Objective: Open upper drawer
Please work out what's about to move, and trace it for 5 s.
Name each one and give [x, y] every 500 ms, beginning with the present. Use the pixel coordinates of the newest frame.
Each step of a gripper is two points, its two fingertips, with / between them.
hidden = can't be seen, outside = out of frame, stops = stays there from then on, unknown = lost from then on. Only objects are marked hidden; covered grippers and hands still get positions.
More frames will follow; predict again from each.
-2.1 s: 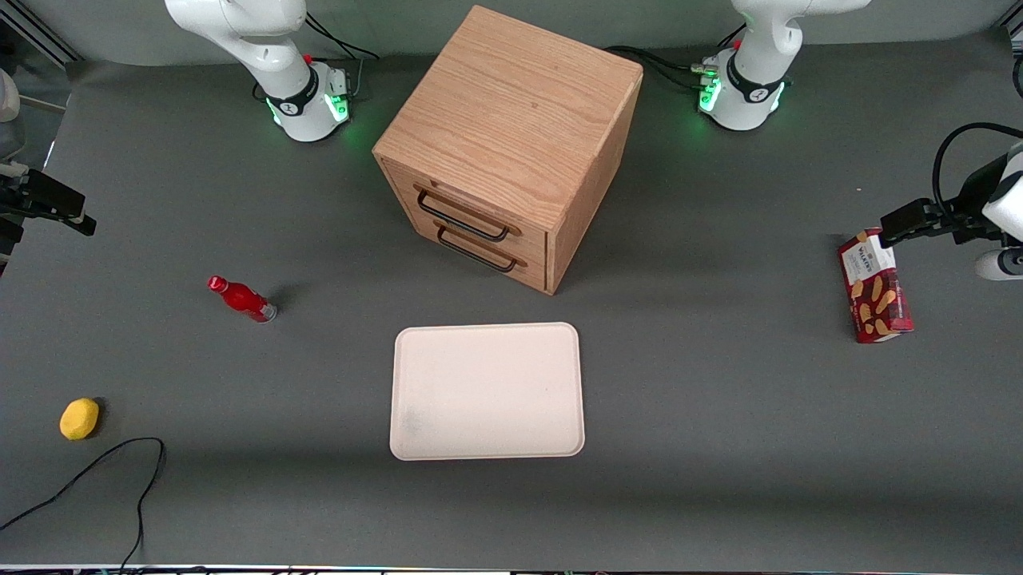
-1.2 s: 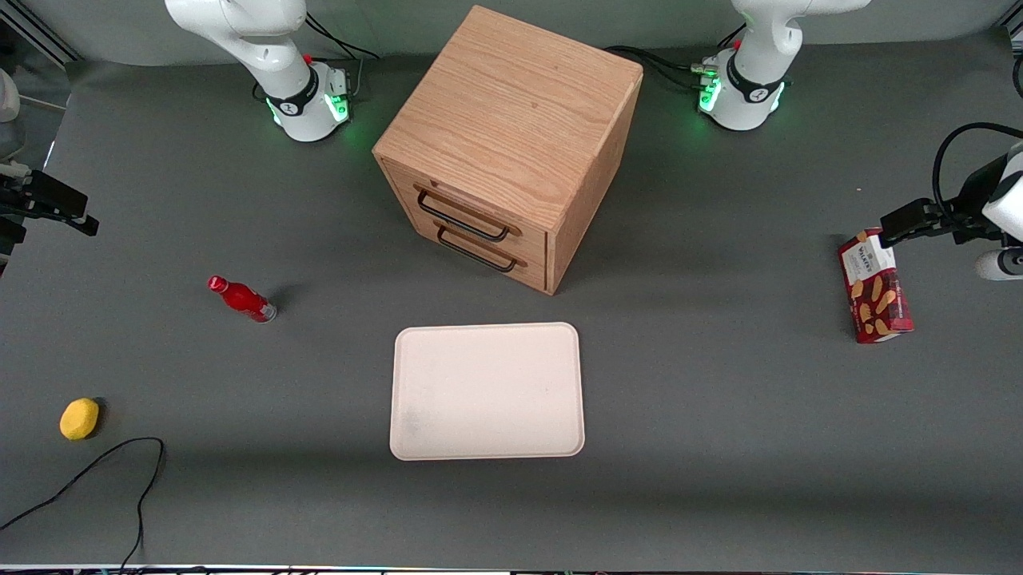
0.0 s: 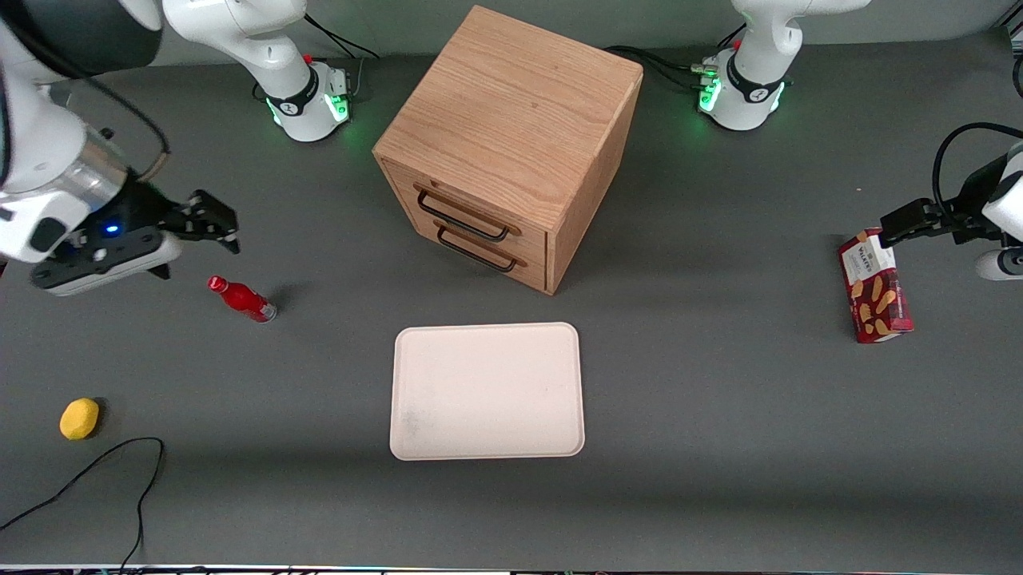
gripper: [169, 273]/[232, 250] [274, 244]/[332, 209] [346, 225]/[393, 182] [369, 233]/[411, 189] [395, 228]/[434, 185] [410, 228]/[447, 184] [410, 235]/[442, 187] [412, 237]/[440, 186] [418, 235]/[445, 184] [420, 237]/[446, 187] [424, 246]/[450, 198]

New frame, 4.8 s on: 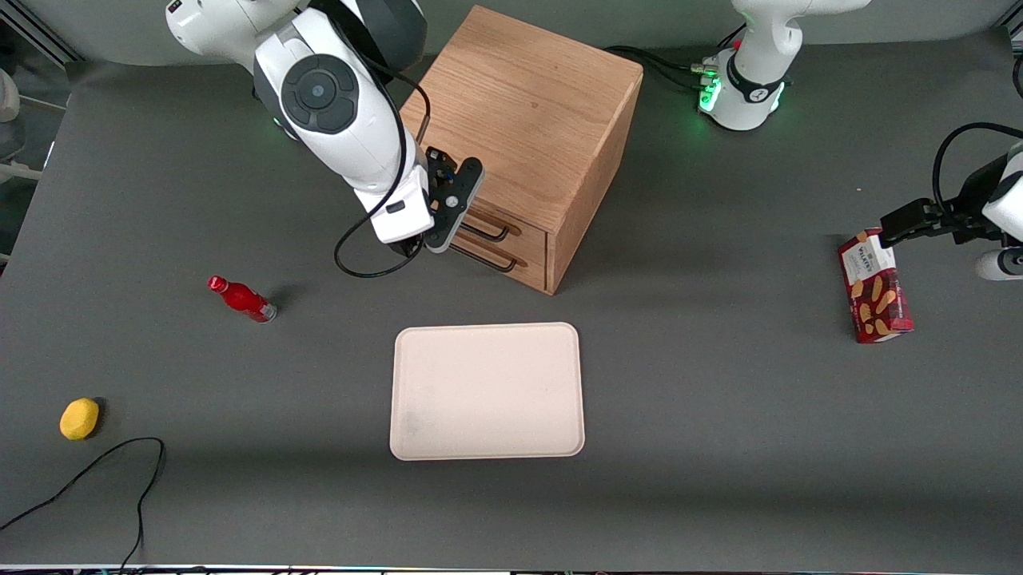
wooden upper drawer with black handle: [497, 165] [497, 165] [497, 165] [497, 165] [497, 165] [497, 165] [497, 165] [497, 165] [490, 175] [484, 185] [478, 194]
gripper: [422, 242]/[448, 193] [427, 250]/[453, 203] [431, 259]/[456, 213] [434, 262]/[459, 217] [436, 267]/[461, 224] [439, 271]/[463, 228] [441, 274]/[465, 231] [440, 275]/[464, 232] [432, 286]/[457, 243] [422, 301]/[448, 258] [414, 311]/[441, 267]

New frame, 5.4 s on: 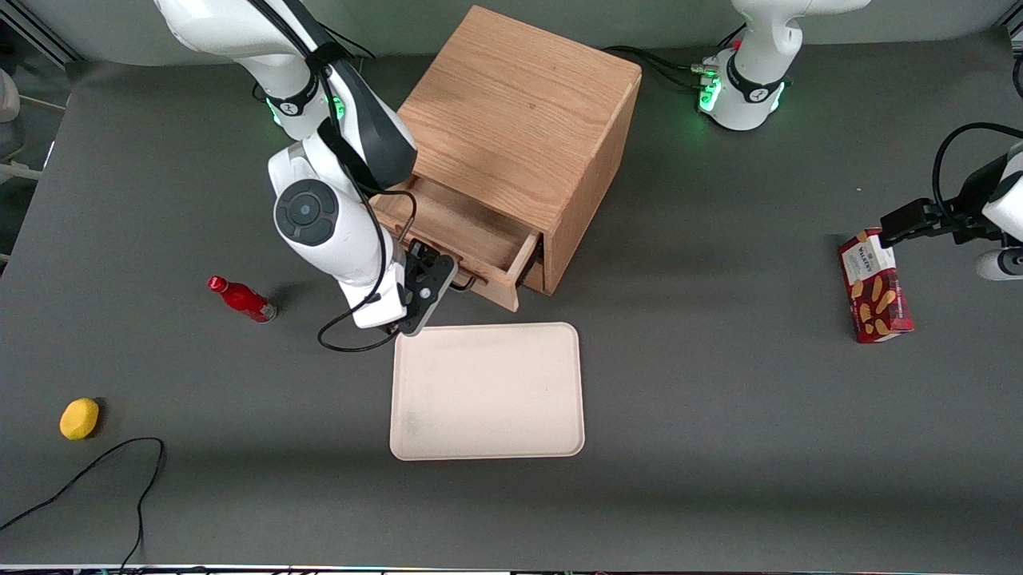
wooden upper drawer with black handle: [473, 203] [469, 209] [466, 215] [460, 223] [454, 232] [450, 239] [444, 247] [438, 257] [434, 263] [431, 268] [429, 271]
gripper: [405, 320]/[432, 276] [383, 324]/[413, 281] [387, 329]/[416, 285] [387, 338]/[416, 295] [377, 351]/[408, 309] [367, 361]/[399, 318] [363, 370]/[396, 327] [354, 381]/[388, 339] [352, 385]/[387, 344] [341, 391]/[376, 349] [338, 396]/[373, 353]

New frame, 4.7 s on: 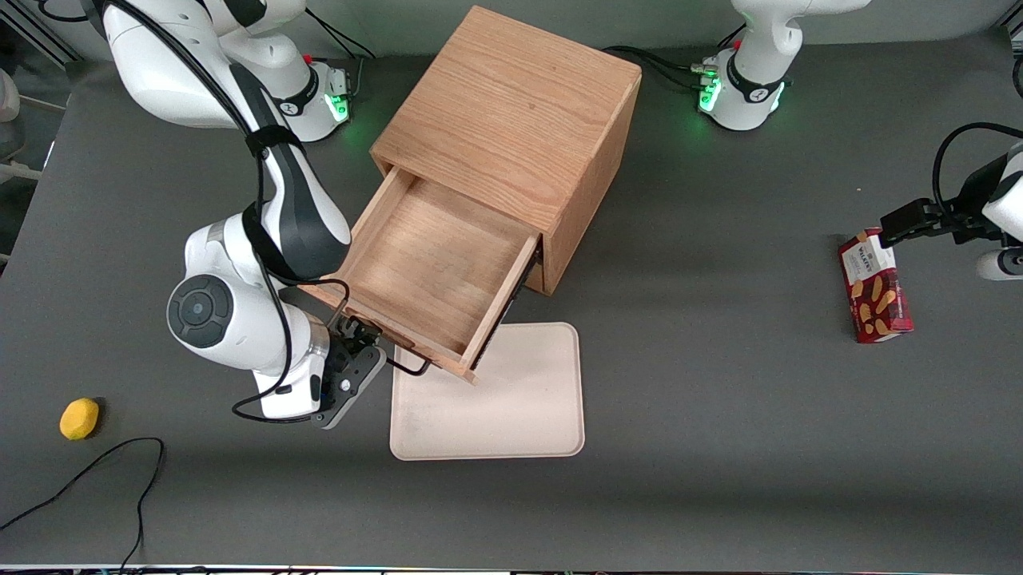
gripper: [341, 393]/[376, 350] [339, 396]/[373, 353] [335, 394]/[370, 350] [310, 380]/[347, 334] [270, 329]/[316, 283] [210, 280]/[267, 244] [137, 240]/[201, 219] [94, 231]/[156, 216] [66, 231]/[128, 222] [66, 242]/[126, 236] [62, 242]/[122, 237]

